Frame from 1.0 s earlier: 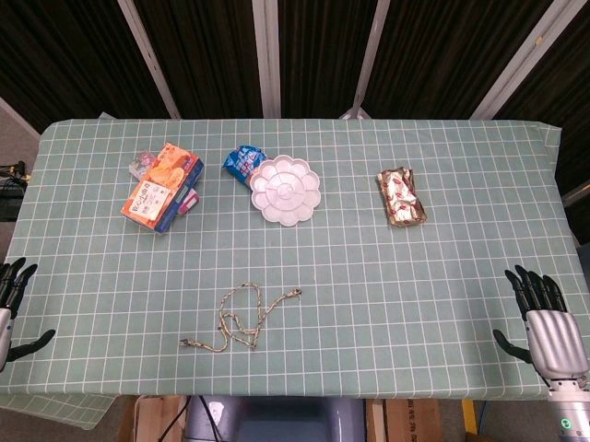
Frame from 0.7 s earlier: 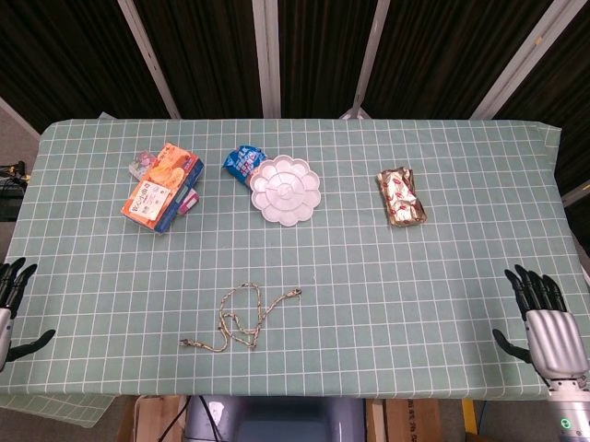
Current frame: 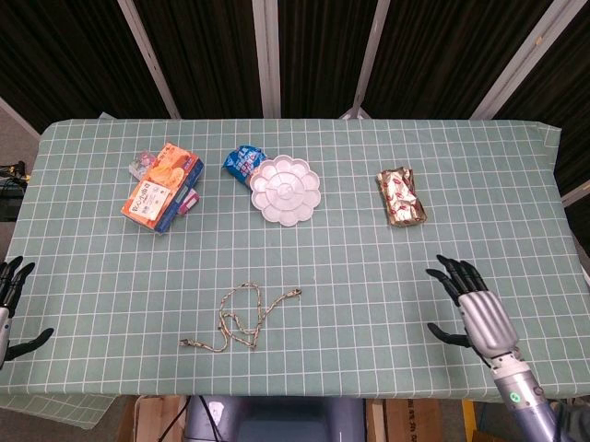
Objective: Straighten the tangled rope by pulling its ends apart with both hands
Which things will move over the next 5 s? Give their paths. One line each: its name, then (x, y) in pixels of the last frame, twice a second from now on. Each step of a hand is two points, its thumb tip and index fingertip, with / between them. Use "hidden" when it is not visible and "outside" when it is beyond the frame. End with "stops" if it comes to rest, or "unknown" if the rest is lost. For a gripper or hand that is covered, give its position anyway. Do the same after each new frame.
beige braided rope: (241, 320) (241, 320) (241, 320) (241, 320) (241, 320) (241, 321) (242, 322) (243, 320) (248, 316) (255, 313) (255, 313)
left robot hand: (53, 330)/(34, 263) (53, 328)/(35, 262) (57, 327)/(40, 262) (56, 325)/(37, 260) (54, 325)/(34, 259) (53, 325)/(33, 259) (55, 324)/(34, 259) (65, 325)/(49, 258) (124, 329)/(127, 283) (173, 350)/(179, 326) (197, 352)/(202, 339)
right robot hand: (429, 324)/(427, 270) (348, 310)/(338, 276) (307, 310)/(299, 286) (289, 313)/(284, 295) (278, 313)/(276, 300) (277, 308)/(277, 303) (278, 310)/(279, 306) (286, 304)/(287, 300) (302, 293)/(304, 288) (314, 285)/(316, 281) (314, 285)/(317, 282)

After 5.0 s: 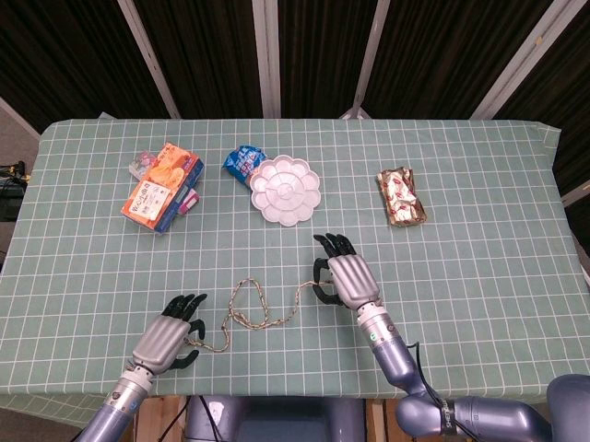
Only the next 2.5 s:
beige braided rope: (255, 313) (256, 313) (259, 311) (263, 285) (268, 287) (274, 291)
left robot hand: (197, 352)/(202, 339) (212, 349)/(214, 344) (209, 346)/(210, 342) (148, 313)/(148, 308) (112, 309)/(111, 305) (109, 306)/(108, 301)
right robot hand: (314, 285)/(317, 282) (317, 285)/(319, 281) (323, 282)/(324, 278) (383, 266)/(386, 262) (428, 275)/(431, 271) (443, 283)/(446, 279)

